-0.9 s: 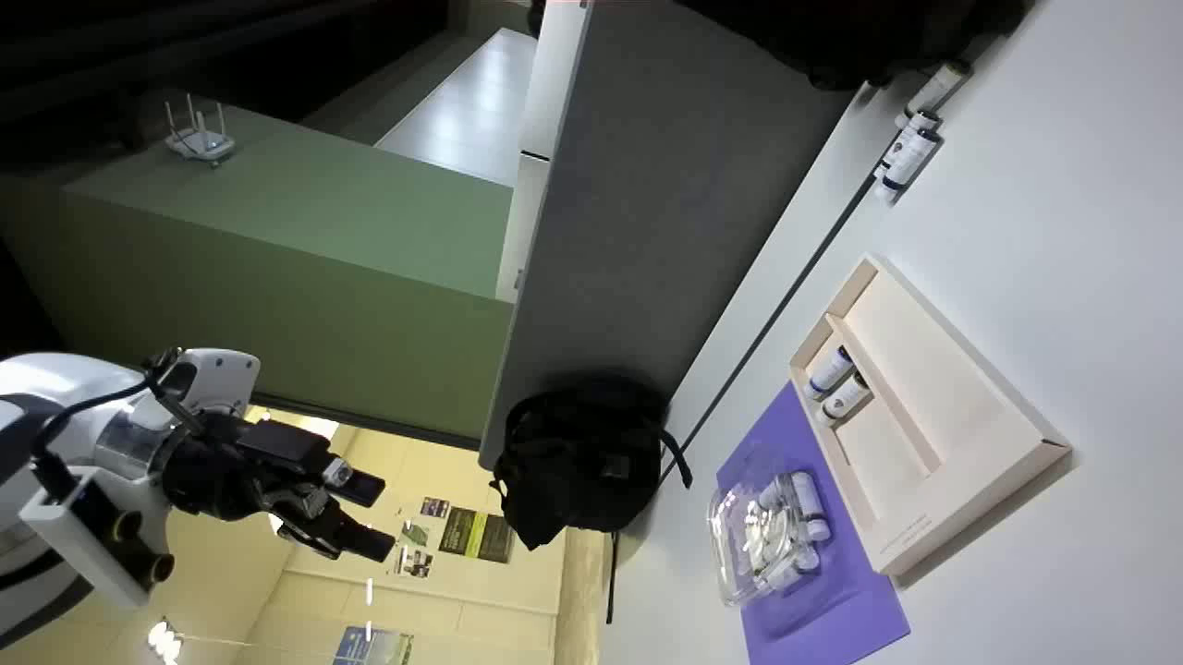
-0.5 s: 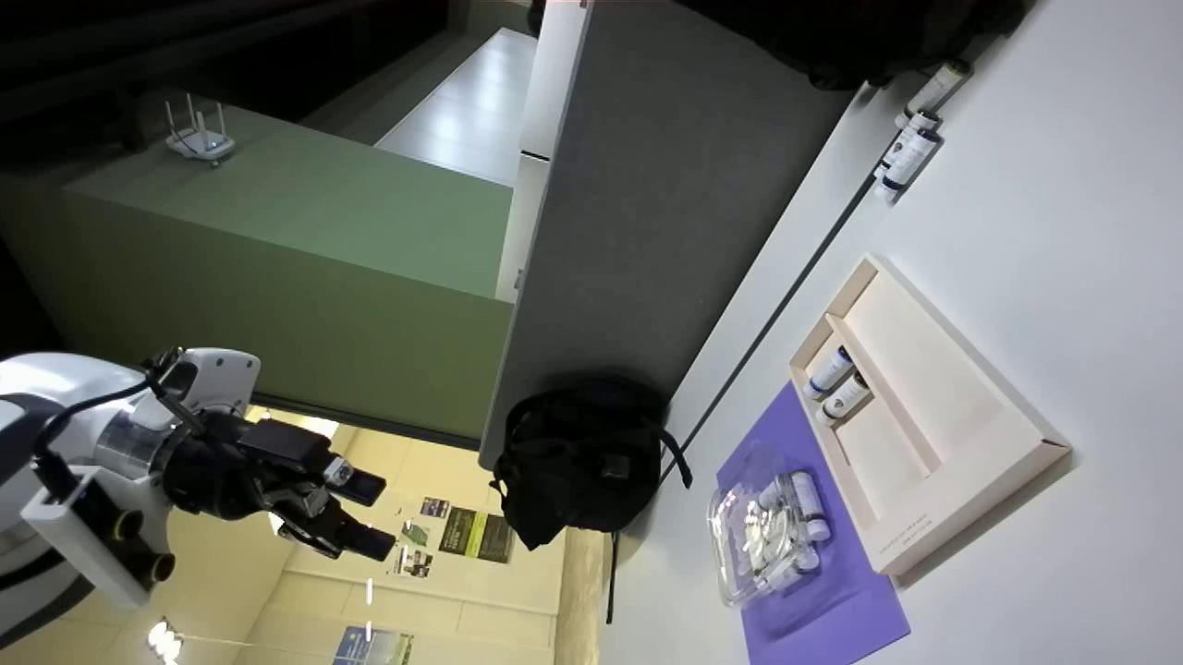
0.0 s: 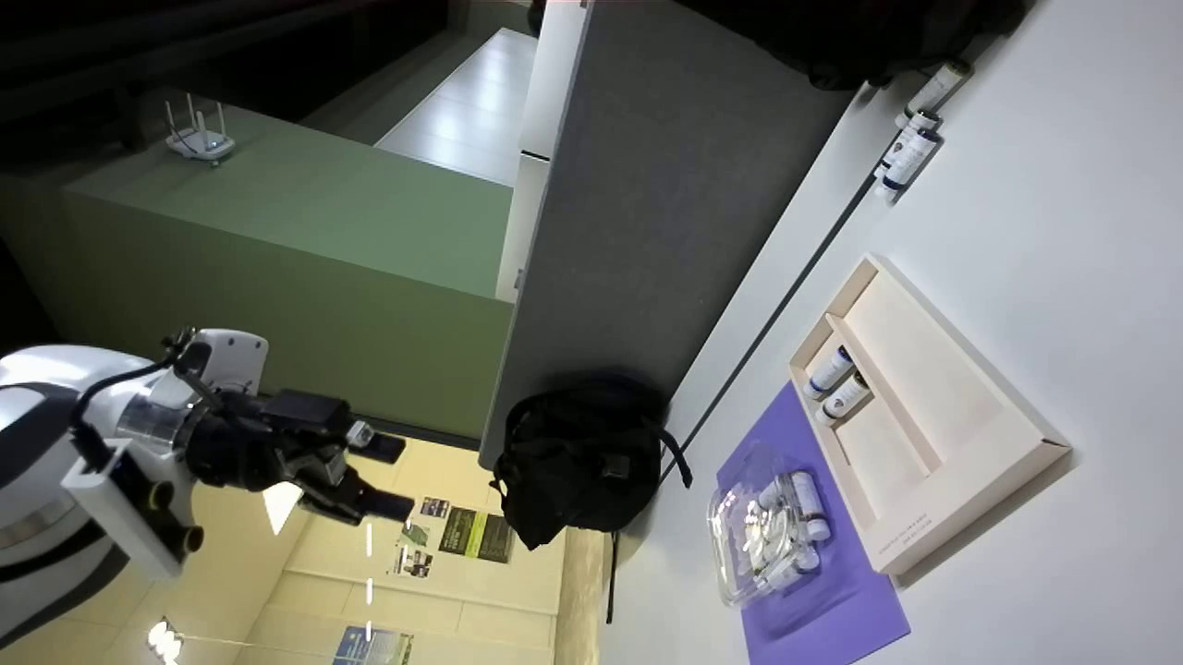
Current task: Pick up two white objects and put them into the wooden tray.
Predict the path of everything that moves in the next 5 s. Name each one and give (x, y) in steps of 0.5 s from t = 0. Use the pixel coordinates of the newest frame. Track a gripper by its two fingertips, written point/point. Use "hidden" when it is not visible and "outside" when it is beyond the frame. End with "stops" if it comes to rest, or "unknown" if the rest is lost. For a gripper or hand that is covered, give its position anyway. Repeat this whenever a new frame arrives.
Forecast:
gripper: (401, 449)/(409, 506) (529, 252)/(540, 318) (558, 167)/(586, 244) (553, 162)/(584, 240) (582, 114)/(604, 199) outside/(654, 98) outside/(651, 108) (672, 32)/(648, 101) (701, 19)/(664, 57) (717, 9)/(678, 35) (744, 28)/(703, 46)

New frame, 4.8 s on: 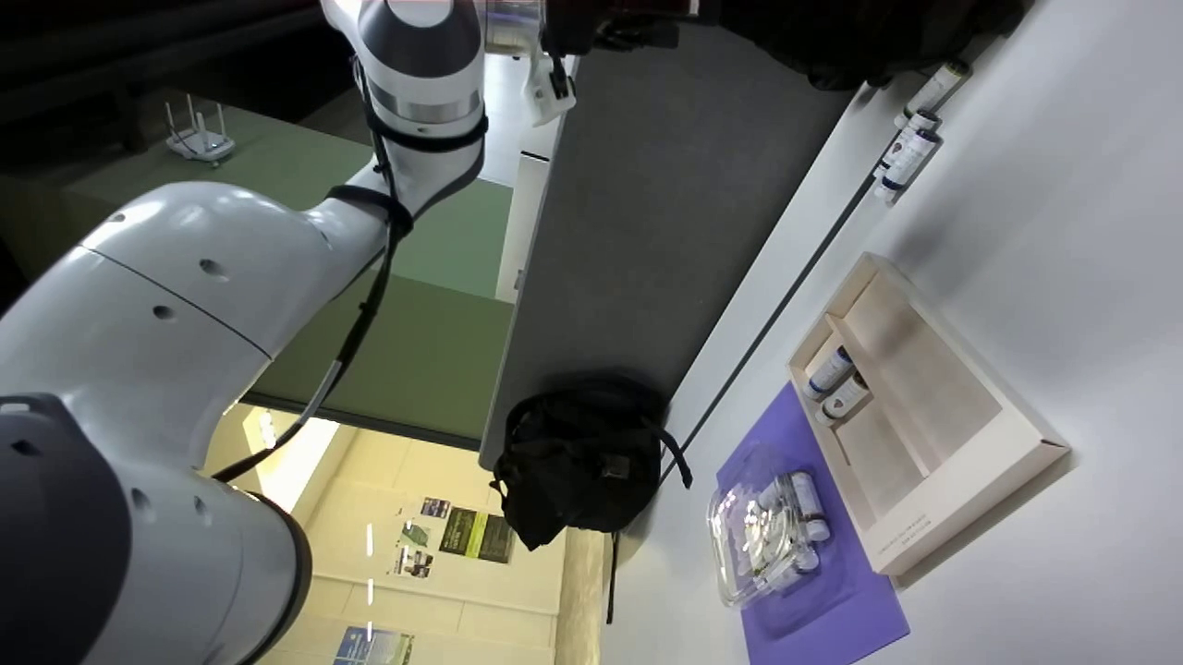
white tube with dark blue bands: (908, 164) (908, 164) (908, 164) (908, 164) (908, 164) (897, 168) (873, 177) (849, 185) (835, 241) (828, 302) (839, 332)
white tube with printed label: (904, 148) (904, 148) (904, 148) (904, 148) (905, 148) (896, 151) (875, 158) (854, 165) (839, 224) (831, 290) (844, 321)
gripper: (718, 10)/(679, 36) (812, 67)/(768, 71) (888, 110)/(840, 105) (909, 141)/(861, 135) (928, 165)/(878, 156) (937, 165)/(900, 158) (941, 155)/(912, 148) (876, 176)/(857, 172) (843, 239)/(832, 239) (835, 305)/(829, 305) (850, 334)/(844, 334)

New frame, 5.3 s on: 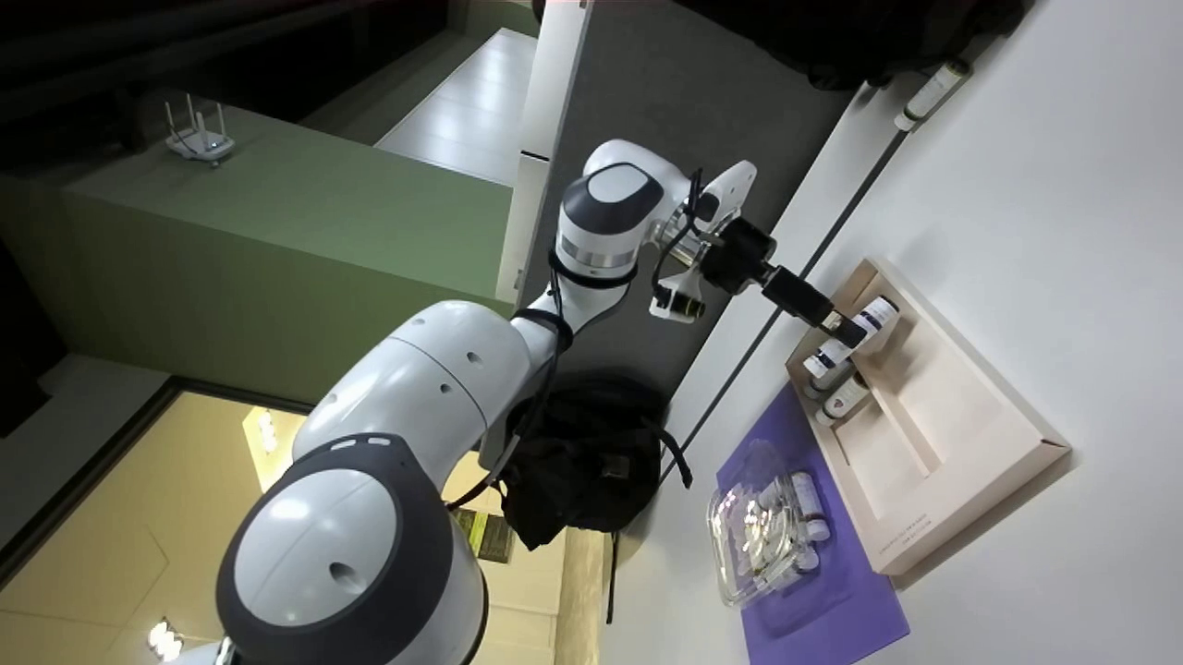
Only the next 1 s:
white tube with dark blue bands: (852, 340) (922, 375) (922, 375)
white tube with printed label: (856, 329) (904, 357) (904, 357)
gripper: (861, 339)/(855, 340) (866, 329)/(855, 331) (839, 309)/(831, 311)

